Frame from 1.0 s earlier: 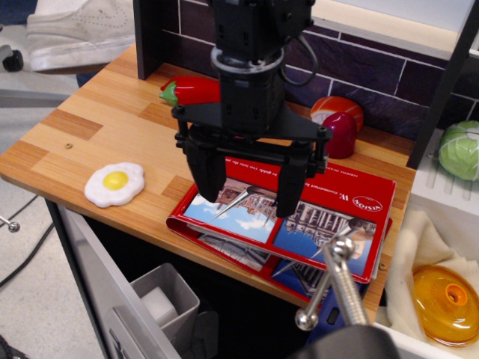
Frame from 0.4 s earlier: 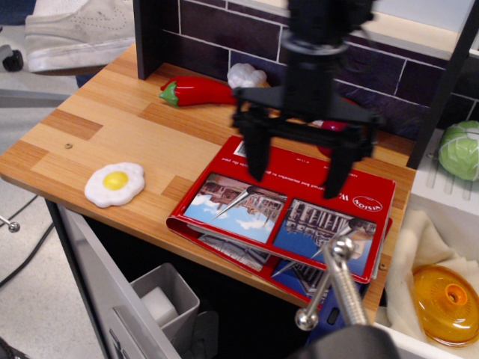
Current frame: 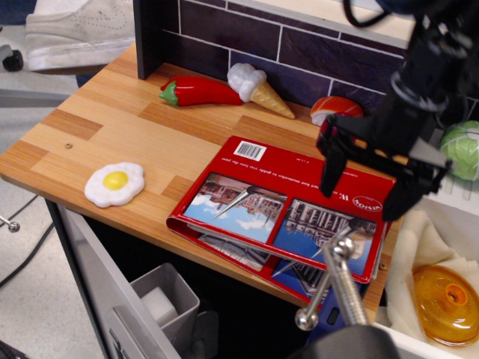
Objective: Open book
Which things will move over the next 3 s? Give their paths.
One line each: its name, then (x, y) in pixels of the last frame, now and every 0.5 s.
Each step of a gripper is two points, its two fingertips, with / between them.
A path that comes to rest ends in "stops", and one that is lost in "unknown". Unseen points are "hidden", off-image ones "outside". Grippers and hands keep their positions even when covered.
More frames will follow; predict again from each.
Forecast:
red book: (283, 213) (283, 213) (283, 213) (280, 209) (277, 205) (268, 203) (251, 196)
black robot gripper: (326, 196)/(388, 220) (361, 203)/(410, 236) (346, 200)/(386, 237) (329, 170)/(372, 212) (308, 157)/(355, 200) (250, 127)/(303, 167) (168, 91)/(231, 132)

